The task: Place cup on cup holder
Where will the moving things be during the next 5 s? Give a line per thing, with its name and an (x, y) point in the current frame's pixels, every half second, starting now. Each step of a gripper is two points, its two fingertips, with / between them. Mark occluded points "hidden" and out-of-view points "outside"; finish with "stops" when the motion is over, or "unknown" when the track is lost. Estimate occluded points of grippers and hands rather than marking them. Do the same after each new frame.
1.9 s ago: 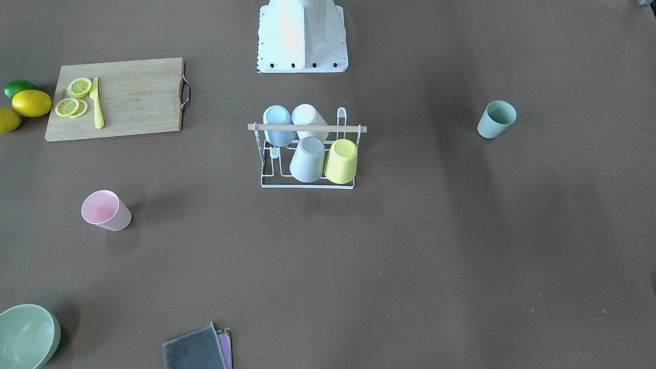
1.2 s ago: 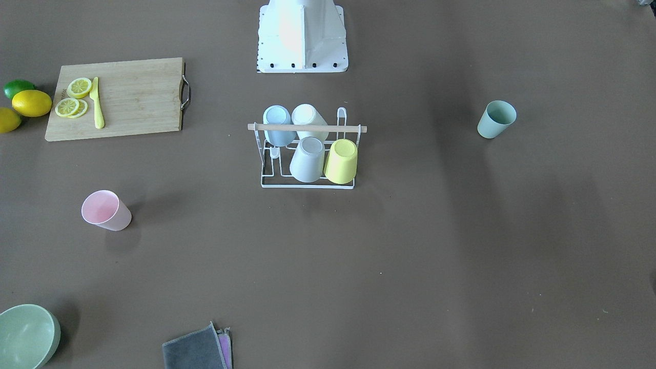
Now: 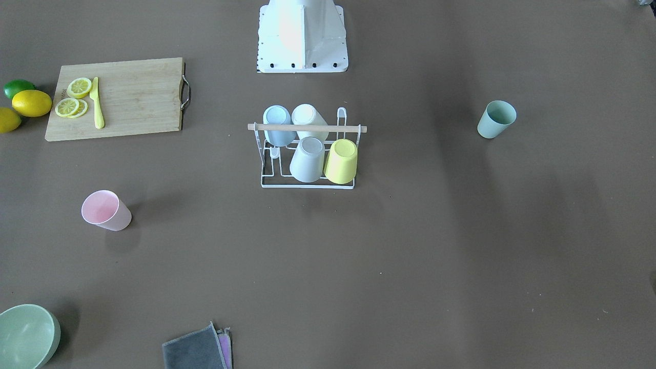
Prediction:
robot's left gripper: outside outside outside outside outside/(632, 147) (631, 152)/(592, 149) (599, 160)/(560, 154) (567, 154)/(530, 145) (537, 143)/(502, 135) (519, 135)/(485, 126) (523, 134)/(489, 124)
robot's right gripper: outside outside outside outside outside outside outside (8, 207)/outside (67, 239)/(16, 254) (96, 271)/(46, 287) (100, 280)/(51, 293)

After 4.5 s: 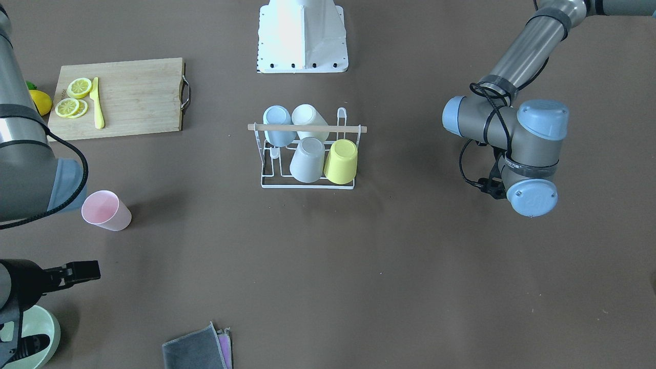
robot's left gripper: (519, 135)/(485, 126) (522, 134)/(489, 124) (515, 133)/(482, 124) (512, 129)/(479, 120) (515, 126)/(483, 116) (513, 124)/(480, 114) (511, 123)/(479, 113) (513, 122)/(481, 112) (511, 120)/(485, 112) (515, 121)/(490, 114) (527, 127)/(502, 117)
robot's right gripper: (97, 274)/(47, 289) (101, 279)/(51, 292) (124, 259)/(78, 272) (132, 247)/(89, 262) (136, 242)/(95, 257) (135, 234)/(94, 247) (137, 224)/(97, 237) (137, 221)/(98, 234) (133, 217)/(93, 231) (133, 213)/(94, 227) (134, 210)/(95, 224)

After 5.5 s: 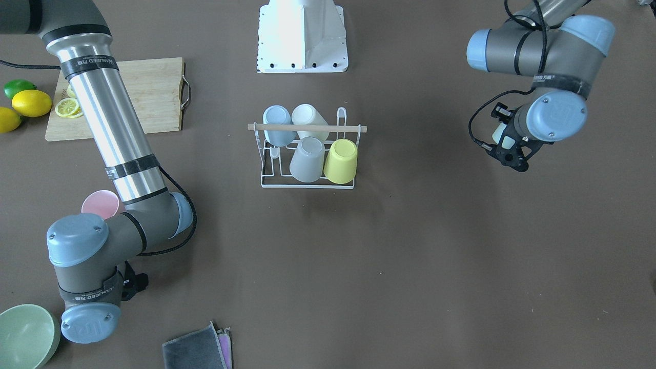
mint green cup: (510, 129) (491, 129) (472, 129) (442, 118) (408, 103) (375, 89) (364, 86) (354, 82) (350, 86) (352, 96) (349, 103)
pink cup: (106, 210) (102, 211) (99, 212) (85, 206) (67, 199) (51, 193) (67, 231) (83, 269) (108, 274) (140, 252) (166, 230)
robot's left gripper: (527, 133)/(503, 120) (496, 149)/(473, 134) (476, 146)/(454, 126) (464, 135)/(440, 112) (411, 124)/(386, 103) (382, 104)/(358, 86) (361, 89)/(337, 74) (361, 91)/(336, 78) (364, 96)/(337, 83) (365, 106)/(337, 94) (360, 114)/(333, 101)
robot's right gripper: (134, 210)/(97, 223) (128, 210)/(101, 220) (125, 213)/(96, 224) (109, 223)/(75, 236) (80, 204)/(44, 218) (78, 194)/(45, 211) (79, 235)/(42, 254) (99, 274)/(60, 295) (130, 276)/(93, 298) (156, 252)/(125, 276) (188, 228)/(161, 254)

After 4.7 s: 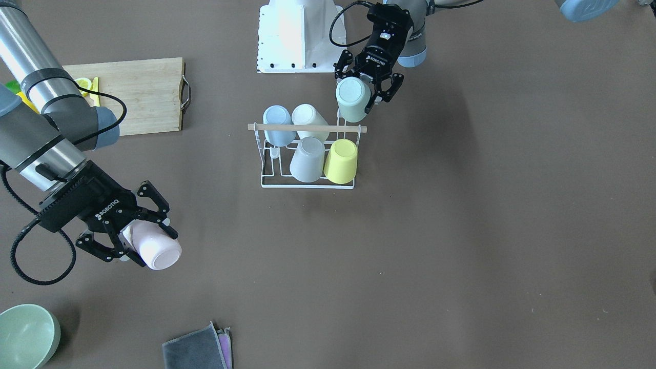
mint green cup: (353, 99) (346, 105) (342, 110) (343, 115) (343, 119) stops
pink cup: (152, 244) (174, 222) (197, 202) (221, 186) (245, 169) (256, 150) (254, 138) (254, 138) (259, 140) (264, 141) (267, 139)
robot's left gripper: (364, 110)/(336, 97) (357, 116)/(330, 104) (352, 121)/(325, 108) (352, 122)/(326, 109) (359, 120)/(323, 102) (365, 96)/(328, 76) (372, 93)/(333, 78) (365, 96)/(327, 79) (369, 108)/(331, 85) (410, 144)/(370, 119) (478, 176)/(438, 152)
robot's right gripper: (173, 241)/(144, 266) (196, 219)/(169, 247) (214, 196)/(191, 226) (251, 181)/(230, 214) (268, 166)/(250, 199) (273, 130)/(262, 164) (270, 125)/(261, 159) (269, 122)/(259, 156) (272, 120)/(262, 154) (280, 128)/(270, 160) (282, 127)/(273, 158)

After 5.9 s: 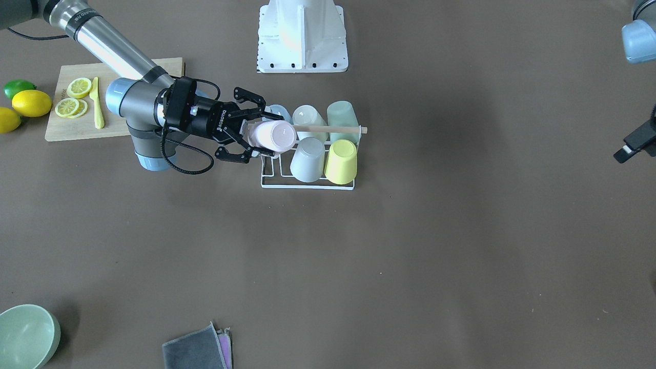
pink cup: (272, 135) (273, 135) (273, 135) (273, 136) (273, 137) (273, 139) (272, 139) (272, 139) (272, 145) (272, 152) (272, 158)
robot's left gripper: (644, 158)/(614, 162) outside outside outside outside outside outside outside stops

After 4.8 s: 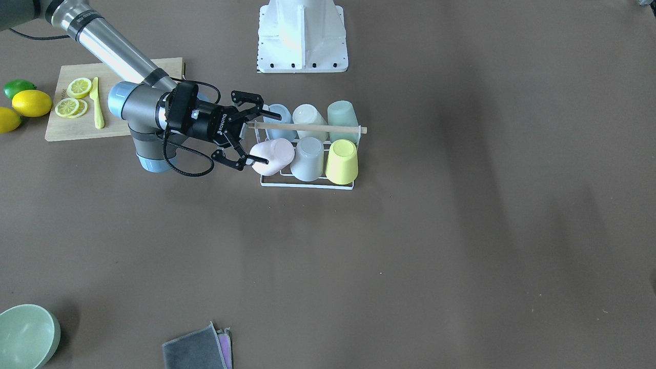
robot's right gripper: (282, 120)/(270, 161) (281, 119)/(268, 161) (273, 129)/(255, 173) (262, 167)/(233, 212) (228, 192)/(190, 224) (151, 201)/(108, 217) (84, 194)/(41, 198) (15, 165)/outside outside outside outside

